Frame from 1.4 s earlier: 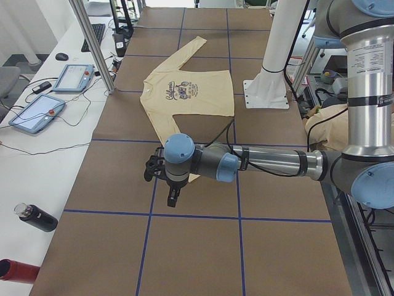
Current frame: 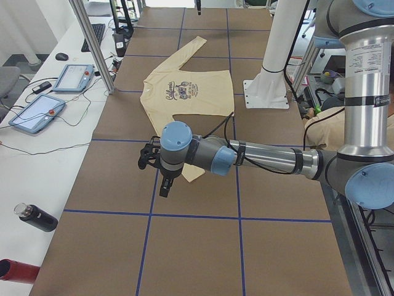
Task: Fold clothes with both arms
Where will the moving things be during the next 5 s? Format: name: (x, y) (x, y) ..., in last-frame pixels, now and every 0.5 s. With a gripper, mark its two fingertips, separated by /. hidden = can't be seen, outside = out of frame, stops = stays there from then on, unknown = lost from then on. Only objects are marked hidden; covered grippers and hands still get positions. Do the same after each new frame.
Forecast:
robot's left gripper: (165, 194)/(172, 173) (164, 189)/(172, 169) (163, 188)/(171, 168) (163, 188)/(171, 168) (163, 188)/(171, 168) (163, 188)/(172, 168) (163, 187)/(172, 167) (162, 186)/(171, 166) (162, 186)/(171, 166) (162, 187)/(171, 167) (164, 189)/(173, 169)
robot's right gripper: (200, 13)/(200, 8) (197, 27)/(197, 23) (197, 34)/(199, 30) (198, 37)/(200, 33) (199, 38)/(200, 35) (198, 38)/(198, 38) (194, 37)/(194, 37) (181, 49)/(181, 49) (167, 64)/(167, 64) (163, 68)/(163, 67) (163, 83)/(163, 83)

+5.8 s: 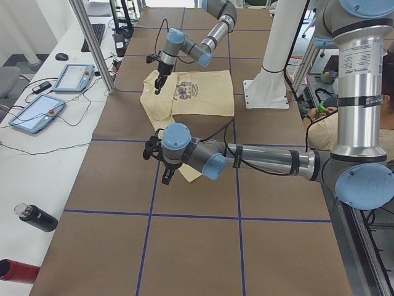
robot's left gripper: (166, 182)/(175, 163) (174, 176)/(180, 157) (180, 175)/(187, 158) (187, 182)/(193, 166) (186, 183)/(191, 170) (187, 183)/(191, 173) (188, 184)/(191, 175) (189, 183)/(191, 176) (189, 183)/(191, 176) (189, 183)/(192, 176) (190, 180)/(191, 178)
robot's right gripper: (157, 94)/(158, 94) (154, 94)/(159, 91) (160, 87)/(166, 85) (165, 73)/(172, 71) (169, 68)/(175, 66) stops

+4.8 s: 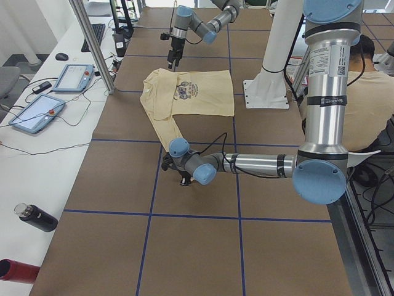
yellow long-sleeve shirt: (183, 102) (183, 101) (183, 101) (183, 99) (183, 95) stops
robot's left gripper: (189, 182)/(192, 176) (190, 177)/(190, 177) (188, 148)/(188, 147) (184, 95)/(184, 95) (178, 63)/(178, 62) (178, 54)/(178, 53) (183, 59)/(183, 59) (181, 57)/(181, 57) (180, 57)/(179, 56) (180, 60)/(178, 51) (183, 67)/(181, 57)
robot's right gripper: (170, 69)/(176, 67) (171, 68)/(177, 66) (175, 61)/(180, 59) (177, 43)/(182, 41) (184, 33)/(186, 29) (186, 32)/(188, 28) (186, 32)/(188, 28) (186, 32)/(188, 28) (187, 31)/(189, 28) (187, 31)/(190, 28) (192, 43)/(197, 40)

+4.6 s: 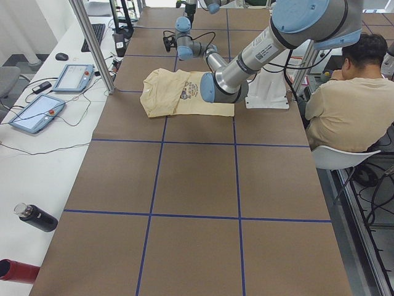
robot's left gripper: (181, 60)/(178, 50) (184, 71)/(182, 61) (184, 84)/(184, 74) (184, 87)/(184, 76) (184, 87)/(184, 76) (184, 88)/(184, 77) (184, 88)/(184, 77) (185, 89)/(184, 78) (200, 101)/(197, 90) (223, 114)/(219, 104) (233, 117)/(229, 109)
robot's right gripper: (187, 32)/(190, 29) (196, 48)/(201, 45) (215, 63)/(221, 59) (224, 69)/(229, 66) (225, 72)/(230, 69) (225, 73)/(230, 69) (226, 72)/(229, 70) (227, 71)/(227, 71) stops

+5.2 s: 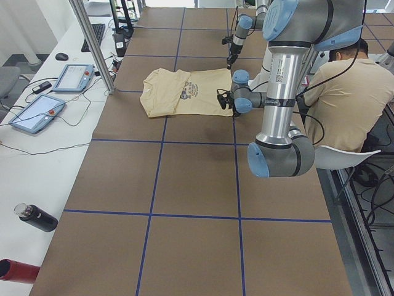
yellow long-sleeve shirt: (185, 92) (185, 92) (186, 92) (190, 91) (193, 91) (188, 91) (183, 91) (180, 91) (178, 92) stops
robot's left gripper: (234, 117)/(230, 109) (234, 117)/(230, 110) (233, 115)/(232, 113) (236, 111)/(236, 111) (241, 105)/(241, 105) (236, 98)/(236, 98) (204, 96)/(204, 96) (179, 101)/(179, 101) (167, 103)/(167, 102) (161, 109)/(161, 109) (157, 112)/(157, 112)
robot's right gripper: (229, 69)/(229, 69) (229, 69)/(229, 69) (229, 69)/(229, 69) (231, 68)/(231, 68) (239, 64)/(239, 64) (233, 60)/(233, 60) (211, 59)/(211, 59) (190, 56)/(190, 56) (178, 58)/(178, 57) (171, 65)/(171, 65) (169, 68)/(169, 68)

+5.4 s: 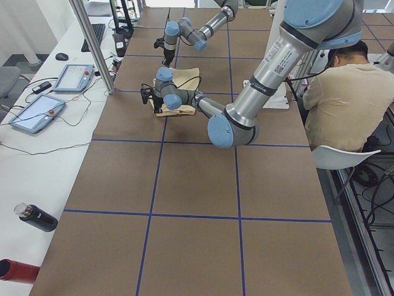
yellow long-sleeve shirt: (174, 92) (174, 92) (174, 92) (174, 92) (174, 92) (174, 92) (174, 92) (174, 92) (174, 92) (182, 89) (185, 88)
robot's left gripper: (156, 113)/(156, 112) (156, 113)/(155, 112) (155, 113)/(155, 112) (151, 107)/(151, 103) (155, 98)/(154, 90) (156, 95)/(155, 86) (155, 97)/(154, 88) (155, 98)/(154, 90) (156, 99)/(155, 90) (156, 98)/(155, 90) (160, 96)/(159, 88)
robot's right gripper: (168, 68)/(168, 68) (166, 68)/(166, 68) (163, 69)/(165, 67) (158, 65)/(165, 60) (175, 58)/(184, 55) (192, 66)/(201, 64) (194, 70)/(202, 68) (192, 71)/(200, 69) (194, 71)/(197, 71) (199, 68)/(199, 68) (223, 65)/(223, 65)

